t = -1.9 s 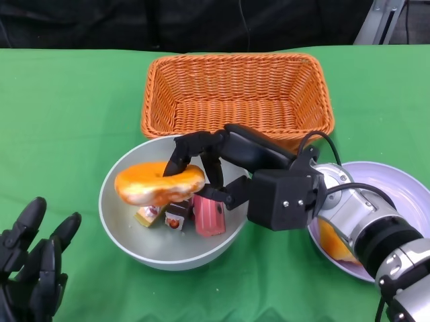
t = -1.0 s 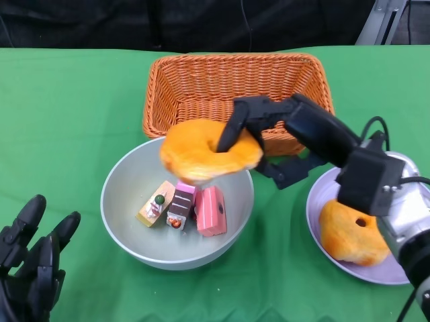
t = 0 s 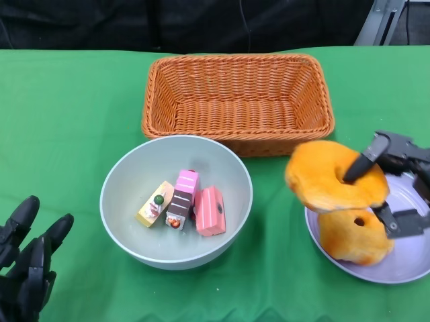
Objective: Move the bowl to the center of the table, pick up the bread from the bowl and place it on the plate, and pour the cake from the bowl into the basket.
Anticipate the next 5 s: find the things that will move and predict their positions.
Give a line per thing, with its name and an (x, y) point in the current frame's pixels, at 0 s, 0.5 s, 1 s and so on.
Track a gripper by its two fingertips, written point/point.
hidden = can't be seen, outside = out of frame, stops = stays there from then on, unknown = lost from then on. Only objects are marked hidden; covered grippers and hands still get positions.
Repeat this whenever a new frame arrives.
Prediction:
orange ring-shaped bread: (336, 176) (348, 187) (359, 198) (364, 210) (359, 209) (354, 202) (352, 189) (282, 182) (264, 174) stops
orange ring-shaped bread: (355, 231) (355, 231) (355, 231) (354, 231) (347, 224) (341, 214) (334, 204) (337, 207) stops
purple plate: (372, 222) (372, 222) (372, 222) (372, 222) (368, 216) (364, 208) stops
left gripper: (44, 237)/(34, 197) (43, 233)/(34, 193) (43, 229)/(34, 190) (45, 223)/(36, 183) (48, 217)/(39, 177) (51, 215)/(42, 176) (50, 215)/(41, 176) (48, 217)/(39, 177) stops
right gripper: (363, 197)/(345, 180) (373, 209)/(356, 192) (384, 221)/(367, 203) (386, 237)/(369, 215) (378, 250)/(364, 212) (370, 262)/(358, 205) (366, 264)/(354, 194) (371, 230)/(367, 174) (380, 214)/(382, 192) (380, 214)/(384, 199) (374, 215)/(374, 192)

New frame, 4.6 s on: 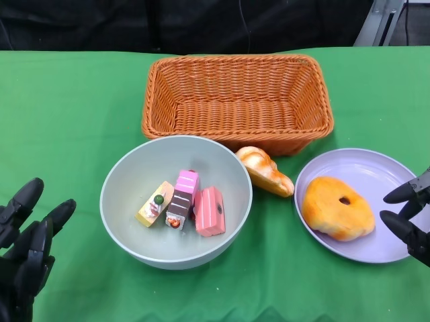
left gripper: (48, 219)/(39, 179) (48, 219)/(40, 179) (48, 220)/(40, 180) (48, 222)/(40, 181) (48, 223)/(40, 183) (49, 224)/(42, 183) (52, 224)/(45, 184) (55, 227)/(47, 188) (55, 230)/(48, 190) stops
right gripper: (380, 214)/(384, 200) (373, 216)/(372, 191) (365, 219)/(360, 183) (353, 226)/(348, 182) (342, 233)/(337, 181) (318, 233)/(311, 176) (286, 228)/(274, 170) (264, 231)/(247, 173) (266, 223)/(250, 168) (278, 211)/(266, 158) (276, 203)/(270, 155)

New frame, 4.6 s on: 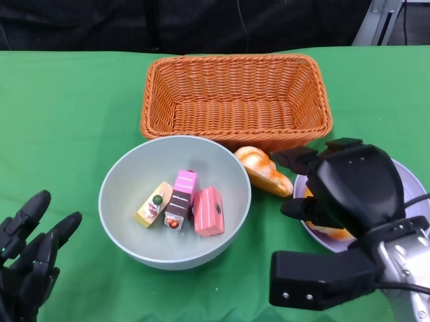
orange ring-shaped bread: (263, 172) (264, 172) (265, 172) (264, 172) (264, 172) (264, 172) (263, 171) (262, 170) (260, 169) (257, 167) (257, 165)
left gripper: (54, 231)/(47, 191) (54, 232)/(47, 192) (54, 232)/(48, 192) (54, 233)/(48, 193) (53, 236)/(46, 195) (48, 238)/(41, 197) stops
right gripper: (281, 209)/(270, 156) (275, 202)/(270, 155) (271, 199)/(270, 155) (270, 202)/(268, 159) (271, 200)/(269, 160) (274, 196)/(272, 157) (272, 196)/(272, 157) (269, 196)/(270, 157) (267, 194)/(268, 156) (260, 192)/(266, 153) (261, 181)/(259, 149)

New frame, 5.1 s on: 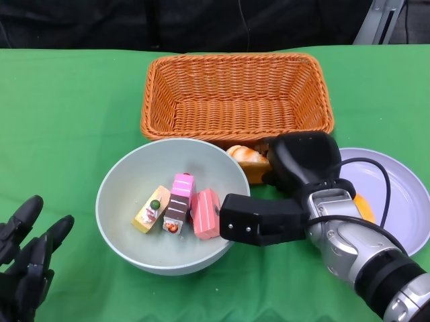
orange ring-shaped bread: (257, 165) (253, 164) (260, 173) (274, 173) (290, 170) (315, 182) (336, 198) (355, 201) (374, 204) (384, 208) (386, 206)
grey bowl: (173, 207) (164, 211) (159, 219) (167, 224) (172, 225) stops
left gripper: (46, 236)/(39, 196) (46, 234)/(38, 196) (46, 230)/(37, 193) (42, 230)/(35, 192) (37, 231)/(30, 192) (36, 231)/(29, 193) (33, 233)/(27, 194) (29, 235)/(23, 196) (28, 233)/(20, 194) (29, 234)/(22, 194) (31, 236)/(24, 196)
right gripper: (261, 178)/(257, 148) (257, 174)/(247, 147) (263, 178)/(251, 153) (277, 177)/(265, 152) (294, 176)/(283, 150) (319, 189)/(307, 162) (340, 204)/(329, 175) (359, 206)/(349, 178) (377, 209)/(368, 181) (387, 214)/(380, 187) (390, 212)/(386, 184)

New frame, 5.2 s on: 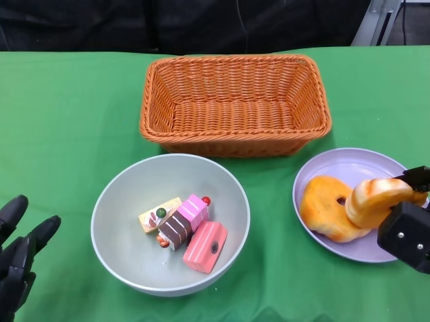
orange ring-shaped bread: (386, 203) (381, 198) (376, 192) (371, 190) (363, 191) (363, 191) (355, 190) (348, 190) stops
orange ring-shaped bread: (338, 209) (337, 209) (336, 209) (333, 210) (327, 214) (325, 215) (319, 220) (314, 223) stops
purple plate: (363, 205) (362, 205) (362, 205) (359, 207) (353, 211) (352, 211) (347, 218) (343, 223) stops
left gripper: (31, 236)/(24, 196) (33, 237)/(27, 197) (35, 239)/(29, 197) (36, 240)/(31, 199) (36, 241)/(32, 201) (37, 241)/(32, 201) (39, 244)/(34, 202) (41, 246)/(35, 204) (40, 246)/(34, 205) (39, 245)/(33, 204) (37, 242)/(32, 201)
right gripper: (390, 209)/(387, 181) (385, 204)/(385, 174) (380, 198)/(384, 167) (375, 195)/(378, 160) (370, 197)/(365, 153) (370, 199)/(365, 150) (361, 197)/(360, 146) (353, 196)/(355, 143) (350, 196)/(352, 142) (350, 188)/(354, 128) (364, 180)/(372, 115)

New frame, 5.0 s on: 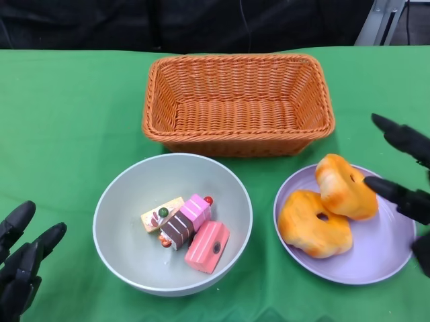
left gripper: (37, 242)/(32, 201) (51, 247)/(44, 200) (62, 254)/(56, 201) (65, 276)/(70, 212) (69, 295)/(87, 225) (82, 306)/(116, 241) (98, 301)/(138, 246) (103, 297)/(149, 254) (110, 291)/(155, 251) (118, 286)/(162, 246) (121, 285)/(164, 247)
right gripper: (364, 180)/(372, 115) (373, 191)/(372, 157) (380, 199)/(371, 191) (379, 200)/(371, 192) (377, 200)/(370, 192) (374, 198)/(368, 190) (369, 200)/(363, 191) (367, 201)/(361, 193) stops

